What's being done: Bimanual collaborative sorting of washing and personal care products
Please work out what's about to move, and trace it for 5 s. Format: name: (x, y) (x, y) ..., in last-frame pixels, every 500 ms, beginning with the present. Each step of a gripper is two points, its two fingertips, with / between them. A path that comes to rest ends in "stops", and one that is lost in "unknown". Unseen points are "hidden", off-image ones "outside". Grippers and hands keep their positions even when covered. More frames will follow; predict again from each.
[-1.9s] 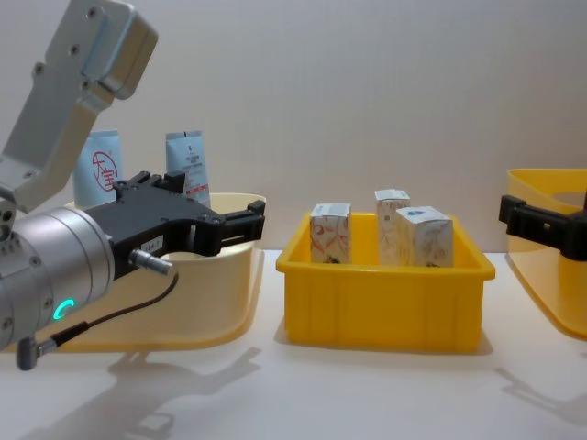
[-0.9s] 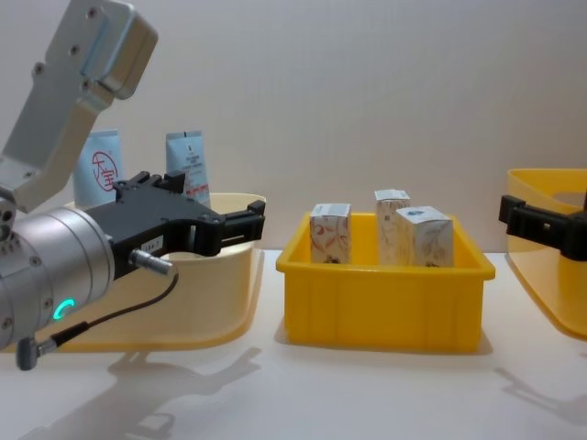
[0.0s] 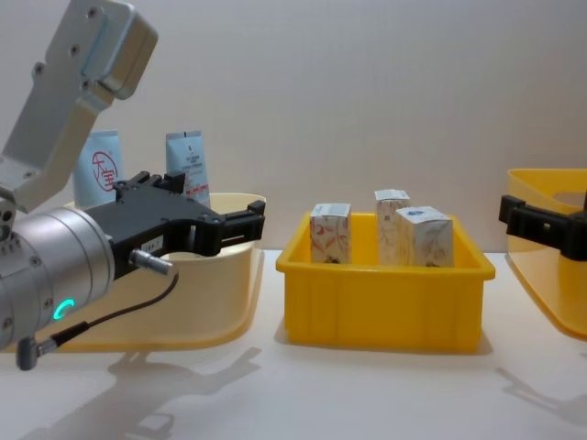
blue and white cleanser tube: (191, 212) (191, 212) (191, 212) (191, 212) (191, 212) (191, 212) (191, 212) (191, 212) (195, 211) (203, 209) (200, 202)
left gripper: (176, 181)/(258, 220) (176, 181)/(258, 220) (176, 181)/(258, 220) (173, 182)/(253, 217) (156, 186)/(235, 212) (144, 191)/(222, 206) (152, 195)/(227, 204) (163, 200)/(233, 207) (174, 204)/(236, 209) (191, 206)/(225, 208) (188, 198)/(222, 200)

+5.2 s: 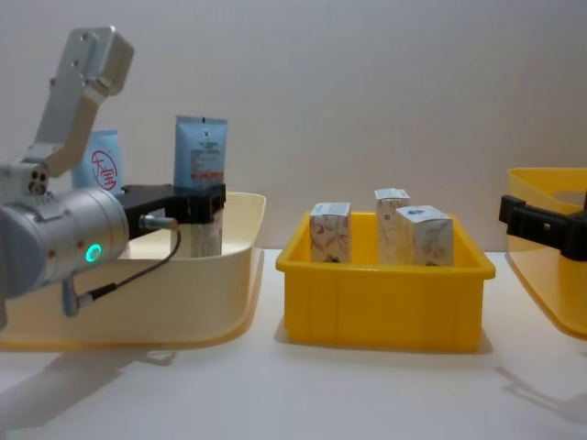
blue and white cleanser tube: (199, 199) (177, 142) (193, 91) (245, 77) (317, 98) (360, 120) (374, 128) (378, 130) stops
left gripper: (186, 194)/(221, 196) (168, 131)/(201, 130) (188, 84)/(217, 78) (243, 69)/(271, 60) (319, 84)/(348, 75) (365, 100)/(395, 94) (379, 106)/(410, 100) (383, 107)/(415, 102) stops
right gripper: (506, 210)/(585, 199) (506, 210)/(585, 199) (506, 210)/(585, 199) (506, 210)/(585, 199) (505, 208)/(585, 197) (496, 197)/(576, 187) (485, 179)/(555, 171) (461, 181)/(516, 172) (413, 204)/(464, 188) (370, 206)/(426, 189) (332, 209)/(390, 191)

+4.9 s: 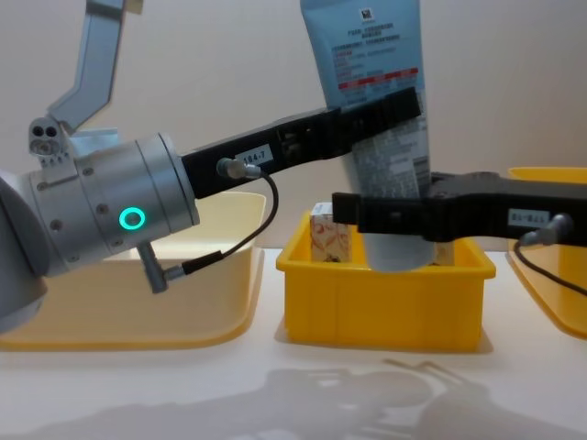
blue and white cleanser tube: (380, 130) (377, 130) (377, 131) (379, 131) (405, 124) (498, 99) (581, 78) hidden hidden hidden hidden
left gripper: (384, 107)/(417, 102) (383, 107)/(416, 102) (383, 107)/(418, 101) (379, 107)/(432, 98) (374, 105)/(437, 97) stops
right gripper: (336, 208)/(396, 190) (320, 210)/(368, 196) (317, 208)/(353, 198) (318, 208)/(352, 197) (343, 200)/(378, 190) (431, 175)/(467, 167) (534, 130)/(571, 124) outside outside outside outside

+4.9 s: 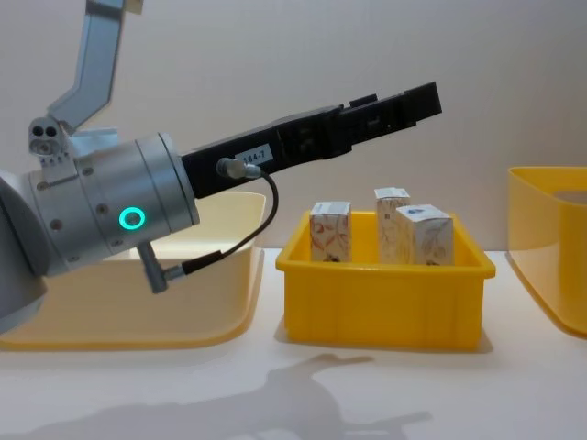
left gripper: (374, 105)/(437, 97) (374, 105)/(437, 97) (374, 105)/(437, 97) (374, 105)/(437, 97) (374, 105)/(437, 97) (373, 105)/(437, 98) (341, 138)/(408, 141) (308, 171)/(379, 183) (261, 181)/(335, 203) (217, 188)/(295, 218) (188, 183)/(268, 220)
right gripper: outside outside outside outside outside outside outside (541, 148)/(585, 142) (522, 183)/(585, 174) (502, 210)/(581, 198) (478, 212)/(558, 196)

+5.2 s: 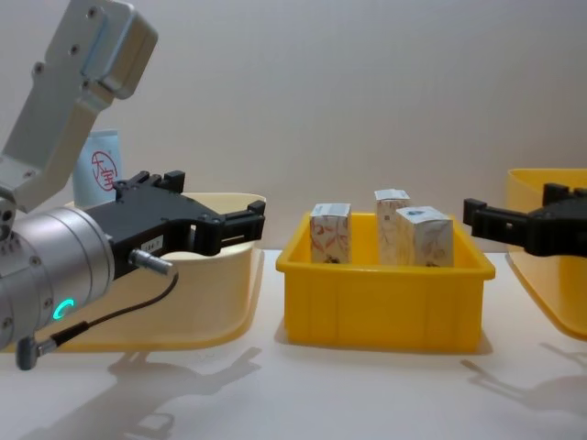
white patterned carton with blue logo: (424, 265) (424, 265) (424, 265) (424, 265) (419, 265) (414, 258) (426, 218) (447, 147) hidden hidden hidden
right gripper: (469, 213)/(548, 195) (434, 226)/(508, 205) (403, 240)/(472, 217) (383, 244)/(452, 222) (383, 243)/(439, 224) (390, 234)/(433, 221) (402, 193)/(446, 180) (425, 121)/(471, 110) outside outside outside

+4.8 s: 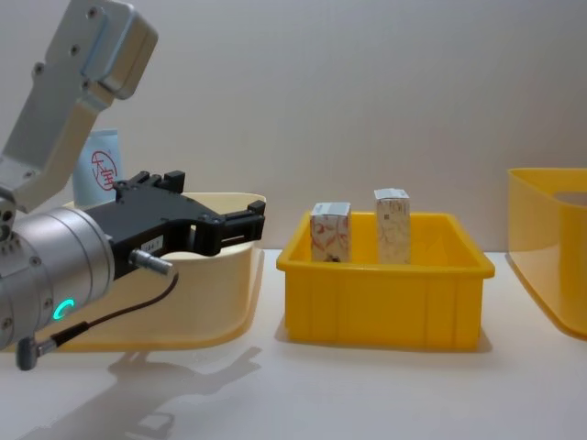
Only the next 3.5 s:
tall yellow basket with handle slot: (561, 249) (561, 249) (563, 248) (566, 229) (567, 244) (567, 248) stops
right gripper: outside outside outside (577, 203)/(585, 199) (575, 186)/(585, 181) (566, 150)/(585, 146) (556, 111)/(585, 107) (549, 88)/(585, 84)

